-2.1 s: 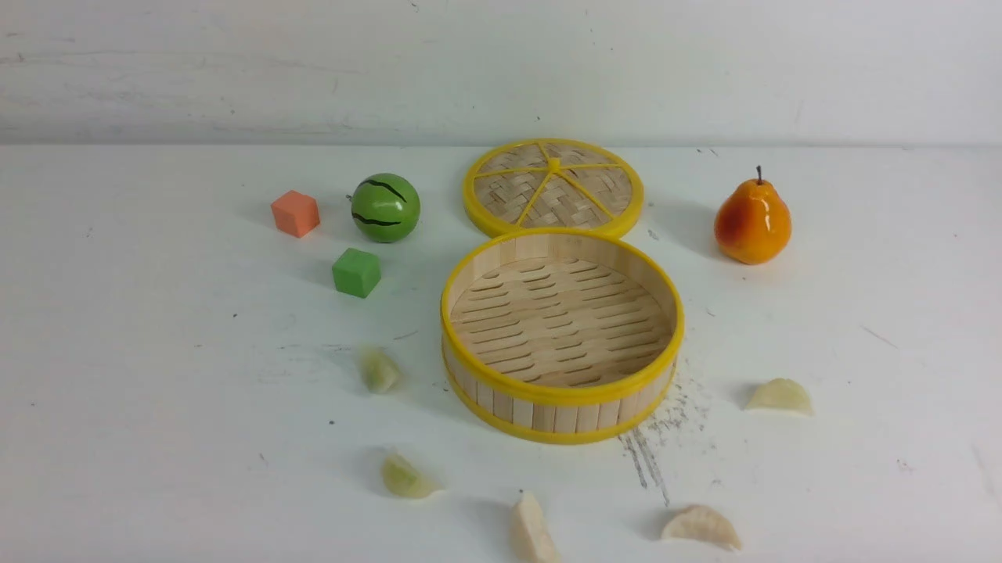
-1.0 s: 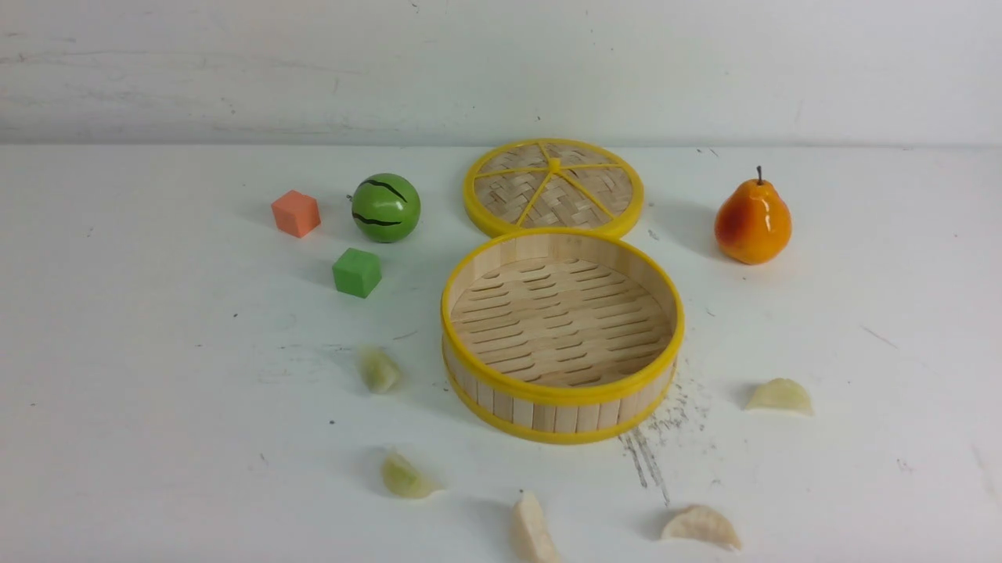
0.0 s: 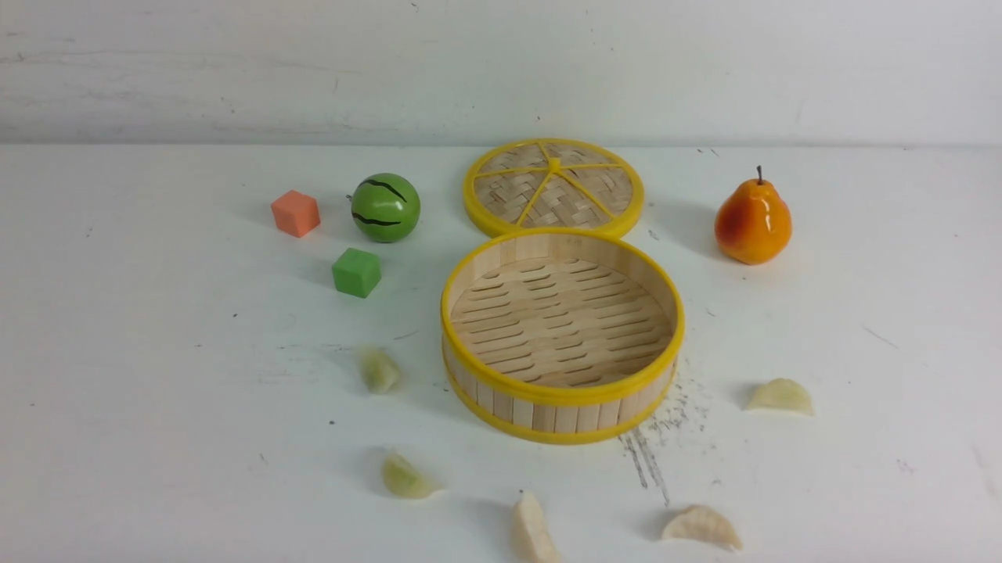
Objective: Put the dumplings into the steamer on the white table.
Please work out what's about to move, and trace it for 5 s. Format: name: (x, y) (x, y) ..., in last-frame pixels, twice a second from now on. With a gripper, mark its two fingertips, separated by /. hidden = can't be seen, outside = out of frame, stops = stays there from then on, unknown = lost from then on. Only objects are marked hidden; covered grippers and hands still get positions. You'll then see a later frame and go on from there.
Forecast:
pale green dumpling: (377, 371) (377, 371) (377, 371) (377, 371) (377, 371) (377, 371) (374, 368) (442, 312) (551, 219) hidden hidden
robot's left gripper: outside outside/(85, 548) (19, 500)/(20, 486) (40, 447)/(40, 447) (268, 368)/(315, 370) (355, 377)/(427, 370) (352, 370)/(405, 366) (361, 371)/(390, 369) (575, 221)/(609, 223) (606, 292)/(634, 295) (562, 213)/(631, 221)
robot's right gripper: outside outside outside (975, 387)/(975, 387) (848, 457)/(849, 456) (849, 456)/(851, 455) (851, 456)/(853, 454) (849, 450)/(853, 447) (862, 446)/(868, 442) (957, 471)/(964, 464) (960, 465)/(969, 458)

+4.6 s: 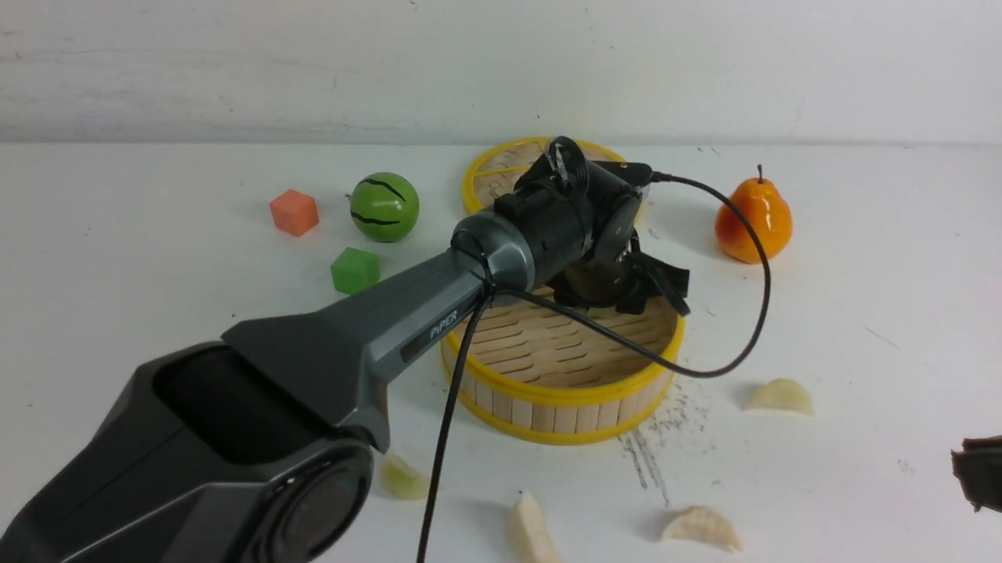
pale green dumpling: (407, 477) (407, 477) (405, 480) (401, 484) (397, 489) (452, 303) (520, 277) (537, 287) (540, 295) stops
robot's left gripper: (602, 299)/(635, 302) (540, 142)/(618, 151) (356, 198)/(447, 218) (321, 448)/(400, 434) (371, 492)/(434, 476) (431, 313)/(457, 312) (520, 271)/(543, 270) (525, 303)/(568, 300) (489, 147)/(564, 146) (436, 469)/(517, 489) (502, 521)/(573, 532)
robot's right gripper: (960, 472)/(967, 465) (959, 455)/(968, 447) (956, 455)/(967, 445) (943, 444)/(955, 435) (943, 449)/(955, 439) (941, 446)/(955, 435) (912, 483)/(927, 471) (919, 476)/(934, 464) (918, 473)/(935, 460) (932, 465)/(950, 451) (933, 472)/(952, 457)

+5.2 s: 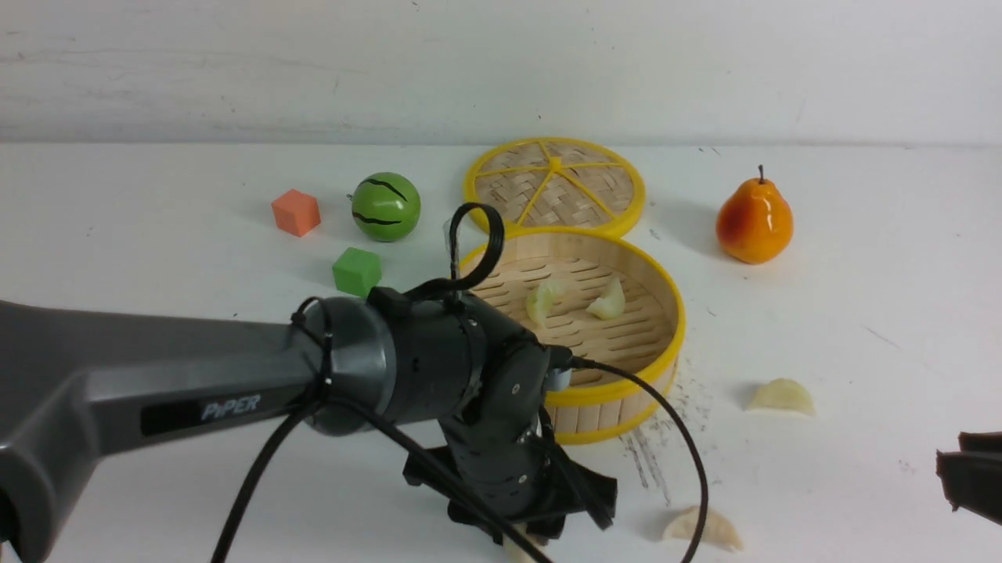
white dumpling: (524, 535) (534, 308) (499, 299) stops
white dumpling: (701, 527) (701, 527) (701, 527) (701, 527) (701, 527) (701, 527) (672, 447) (622, 313) (555, 344) (530, 354) (528, 353)
robot's left gripper: (507, 530)/(553, 538) (521, 295)/(553, 302) (492, 285)/(519, 289) (472, 266)/(523, 276) (474, 85)/(474, 85) (267, 418)/(267, 418) outside outside outside outside outside
robot's right gripper: (940, 474)/(960, 458) (941, 476)/(963, 459) (941, 477)/(964, 459) (950, 485)/(964, 473) (843, 504)/(843, 503) (728, 532)/(760, 479) (690, 548)/(707, 507) (618, 319)/(638, 303) (516, 342)/(539, 332) (560, 312)/(619, 279) (763, 358)/(813, 322)

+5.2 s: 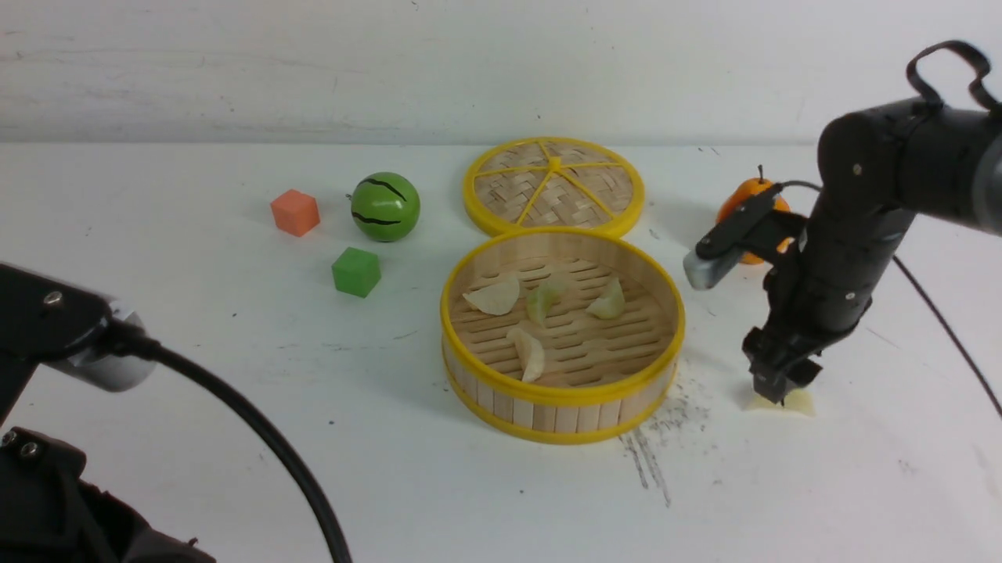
pale green dumpling: (780, 397) (779, 386) (724, 309) (597, 357) (579, 357) stops
robot's right gripper: (765, 391)/(800, 348) (766, 411)/(779, 384) (693, 282)/(716, 265) (576, 356)/(601, 345) (567, 334)/(611, 317) (628, 175)/(629, 174) (829, 221)/(829, 221) (851, 252)/(854, 250) (920, 351)/(920, 351) outside outside

